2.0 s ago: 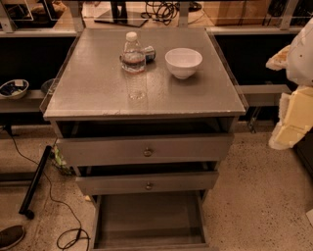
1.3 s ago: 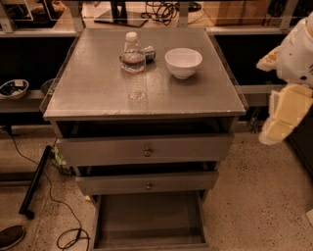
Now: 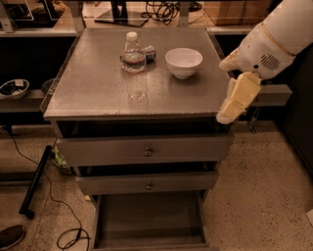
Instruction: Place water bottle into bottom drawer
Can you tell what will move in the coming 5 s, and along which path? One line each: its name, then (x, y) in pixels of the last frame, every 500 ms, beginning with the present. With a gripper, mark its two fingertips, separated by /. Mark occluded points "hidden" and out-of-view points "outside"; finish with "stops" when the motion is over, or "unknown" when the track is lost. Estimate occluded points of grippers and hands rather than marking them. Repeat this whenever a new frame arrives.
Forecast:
robot gripper with yellow fingers: (221, 120)/(220, 66) (206, 115)/(209, 65) (194, 111)/(199, 64) (168, 101)/(178, 60) (163, 97)/(173, 59) (149, 86)/(161, 51) (144, 82)/(156, 48) (137, 78)/(148, 48) (130, 77)/(142, 49) (124, 77)/(136, 49) (118, 84)/(132, 56)

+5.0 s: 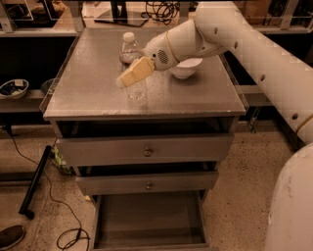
clear plastic water bottle: (134, 68) (132, 69) (129, 70) (127, 72) (124, 74) (127, 70) (136, 58) (150, 55) (164, 63) (166, 72) (169, 82)
robot gripper with yellow fingers: (118, 84)/(132, 56) (117, 82)/(129, 58) (116, 80)/(127, 61) (116, 79)/(125, 64) (116, 78)/(124, 66) (119, 74)/(127, 62) (127, 63)/(134, 51) (141, 60)/(148, 48) (157, 68)/(163, 53) (160, 78)/(165, 63) (163, 89)/(168, 72)

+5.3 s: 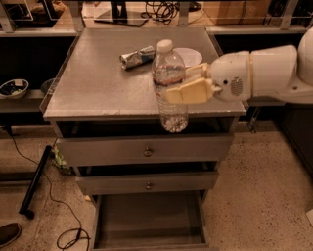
clear plastic water bottle: (170, 88) (165, 103) (156, 124) (154, 125) (153, 129) (154, 134) (157, 144) (158, 151) (157, 157) (157, 161) (157, 164)
robot gripper with yellow fingers: (164, 96)/(169, 78) (157, 111)/(162, 94) (149, 132)/(154, 115) (146, 132)/(152, 116) (145, 136)/(151, 120) (146, 142)/(152, 126) (148, 150)/(155, 134) (149, 157)/(156, 142) (148, 162)/(156, 147) (147, 165)/(156, 151) (149, 167)/(158, 154)

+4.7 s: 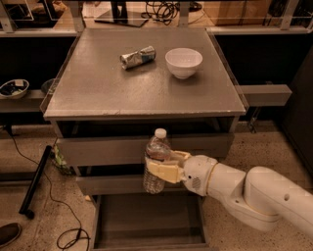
clear plastic water bottle: (156, 162) (157, 165) (156, 170) (156, 174) (157, 177) (159, 180) (163, 180) (162, 183) (159, 192) stops
robot gripper with yellow fingers: (147, 165)/(156, 152) (148, 168)/(158, 155) (147, 172)/(158, 160) (147, 176)/(158, 165) (148, 179)/(161, 168) (150, 180)/(165, 172) (154, 179)/(170, 172) (153, 182)/(169, 175) (151, 192)/(167, 185) (150, 195)/(166, 188) (151, 193)/(167, 187)

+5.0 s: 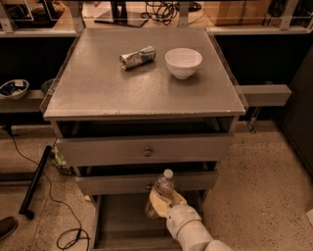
clear plastic water bottle: (160, 195) (163, 187) (165, 183) (163, 189) (159, 197) (157, 203) (156, 208) (154, 206) (155, 204) (154, 208) (156, 212)
robot gripper with yellow fingers: (151, 193)/(167, 187) (154, 185)/(172, 180) (155, 181)/(174, 177) (153, 187)/(171, 184) (149, 196)/(167, 193) (147, 201)/(166, 198) (146, 206)/(164, 203) (144, 203)/(163, 202) (145, 201)/(163, 201) (144, 205)/(163, 204) (147, 209)/(165, 209)

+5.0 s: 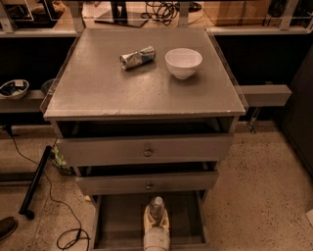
clear plastic water bottle: (156, 212) (154, 212) (153, 213) (152, 213) (152, 213) (152, 213) (152, 213) (152, 212) (153, 206) (155, 202) (157, 202)
robot gripper with yellow fingers: (147, 209)/(165, 209) (145, 209)/(163, 210) (144, 209)/(162, 210) (143, 210)/(162, 211) (143, 210)/(161, 211) (143, 210)/(161, 211) (143, 210)/(161, 211) (143, 208)/(162, 209) (144, 202)/(163, 204) (145, 198)/(165, 199) (147, 198)/(167, 200)

